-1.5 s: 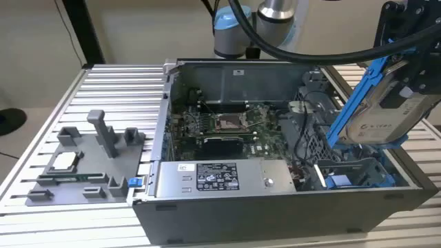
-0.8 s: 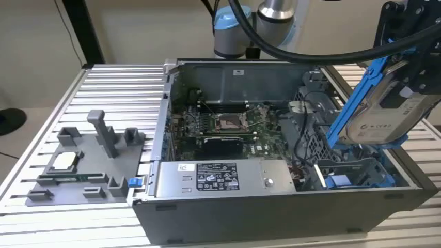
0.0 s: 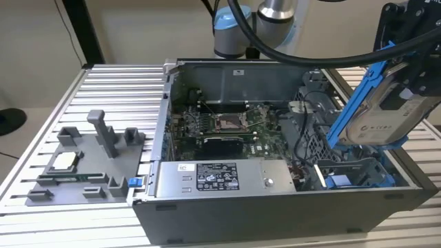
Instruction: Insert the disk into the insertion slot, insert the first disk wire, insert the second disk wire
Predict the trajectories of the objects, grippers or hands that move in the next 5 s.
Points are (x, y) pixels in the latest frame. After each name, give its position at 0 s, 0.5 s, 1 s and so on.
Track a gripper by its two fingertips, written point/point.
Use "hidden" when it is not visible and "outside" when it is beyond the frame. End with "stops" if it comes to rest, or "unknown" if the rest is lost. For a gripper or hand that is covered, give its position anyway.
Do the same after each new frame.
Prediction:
hard disk in blue caddy: (387, 103) (386, 107) (386, 112) (385, 116) (383, 119) (381, 122) (378, 125) (375, 129) (371, 133) (368, 137) (366, 140)
gripper: (382, 101)/(382, 101) (385, 108)/(385, 108) (384, 113)/(384, 113) (383, 116)/(383, 116) (383, 120)/(383, 120) (379, 124)/(379, 124) (376, 126)/(376, 126) (374, 130)/(374, 130) (371, 134)/(371, 134) (368, 137)/(368, 137) (365, 141)/(365, 141)

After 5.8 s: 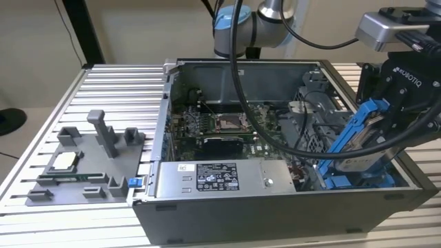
hard disk in blue caddy: (365, 140) (366, 140) (366, 139) (367, 139) (367, 140) (365, 143) (362, 145) (359, 148) (357, 151) (356, 156) (356, 156)
gripper: (363, 144)/(363, 144) (365, 141)/(365, 141) (367, 139)/(367, 139) (368, 139)/(368, 139) (369, 139)/(369, 139) (366, 143)/(366, 143) (362, 146)/(362, 146) (358, 149)/(358, 149) (354, 141)/(366, 157) (348, 123)/(381, 165) (348, 123)/(380, 165)

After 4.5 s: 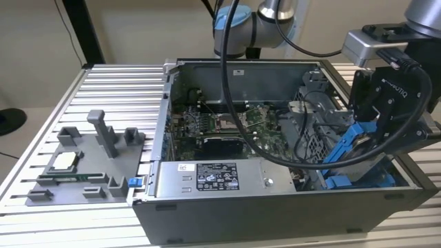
hard disk in blue caddy: (356, 156) (356, 156) (356, 155) (355, 154) (354, 153) (353, 152) (353, 148) (354, 145) (354, 146) (352, 149) (351, 152)
gripper: (348, 123)/(381, 165) (348, 123)/(380, 165) (358, 147)/(358, 147) (358, 146)/(358, 146) (358, 146)/(358, 146) (355, 142)/(355, 142) (355, 136)/(355, 136) (356, 133)/(356, 133) (355, 135)/(355, 135) (353, 139)/(353, 139) (351, 142)/(351, 142)

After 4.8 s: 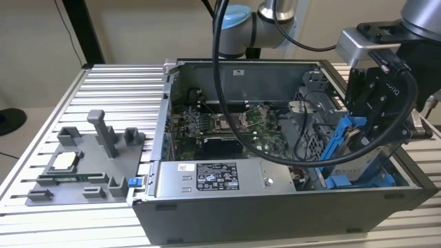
hard disk in blue caddy: (351, 151) (349, 154) (347, 158) (347, 158) (342, 182) stops
gripper: (352, 141)/(352, 141) (349, 144)/(349, 144) (347, 148)/(347, 148) (346, 149)/(346, 149) (339, 122)/(366, 165) (345, 113)/(373, 155) (344, 111)/(372, 153) (340, 109)/(367, 150) (338, 109)/(366, 150) (335, 109)/(364, 148) (333, 108)/(363, 147)

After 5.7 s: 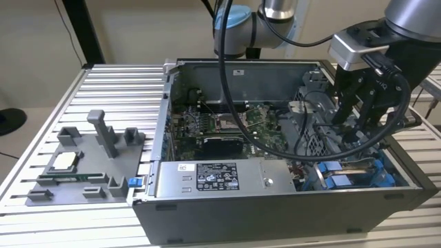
gripper: (333, 107)/(363, 146) (333, 108)/(364, 146) (333, 108)/(364, 146) (333, 108)/(364, 146) (333, 108)/(364, 146) (333, 107)/(363, 146) (332, 107)/(362, 146) (332, 107)/(361, 146) (335, 116)/(353, 139) (341, 129)/(341, 129) (342, 129)/(342, 129)

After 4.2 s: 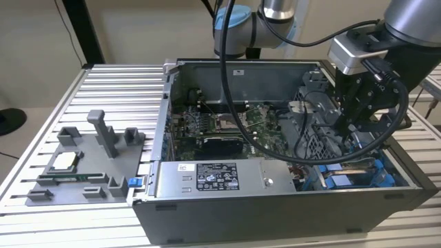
black disk wire with connector: (333, 127) (333, 127) (333, 127) (335, 127) (336, 128) (337, 129) (338, 131) (339, 132) stops
gripper: (341, 129)/(341, 129) (341, 129)/(341, 129) (343, 130)/(343, 130) (345, 131)/(345, 131) (347, 132)/(347, 132) (349, 134)/(349, 134) (352, 137)/(352, 137) (354, 139)/(354, 139) (355, 141)/(355, 141) stops

